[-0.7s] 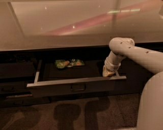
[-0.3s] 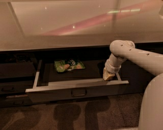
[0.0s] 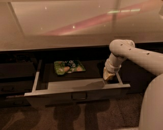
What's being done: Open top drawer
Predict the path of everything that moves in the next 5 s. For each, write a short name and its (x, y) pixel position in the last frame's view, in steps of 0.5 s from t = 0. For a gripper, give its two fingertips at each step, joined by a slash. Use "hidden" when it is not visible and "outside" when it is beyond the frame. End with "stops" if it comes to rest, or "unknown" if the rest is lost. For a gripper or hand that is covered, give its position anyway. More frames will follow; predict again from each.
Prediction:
gray drawer with black handle: (78, 81) (78, 81) (78, 83) (78, 87) (78, 90) (78, 90) (78, 91) (79, 92) (79, 93) (79, 94) (79, 96)
green snack bag: (69, 67) (69, 68) (70, 69) (70, 74) (70, 77) (70, 77) (70, 78) (70, 79) (70, 80) (70, 82) (70, 84)
white robot gripper with yellow fingers: (106, 80)/(105, 78) (109, 84)/(108, 80) (113, 88)/(108, 78) (118, 95)/(107, 76) (121, 99)/(108, 77) (121, 100)/(108, 77) (121, 100)/(109, 77) (122, 102)/(110, 78) (123, 104)/(110, 79) (124, 107)/(110, 81) (125, 110)/(111, 83)

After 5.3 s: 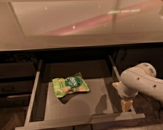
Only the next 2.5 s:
white robot gripper with yellow fingers: (126, 112)/(112, 84) (122, 110)/(108, 80) (114, 107)/(99, 77) (102, 111)/(85, 82) (96, 113)/(79, 85) (96, 113)/(80, 85)

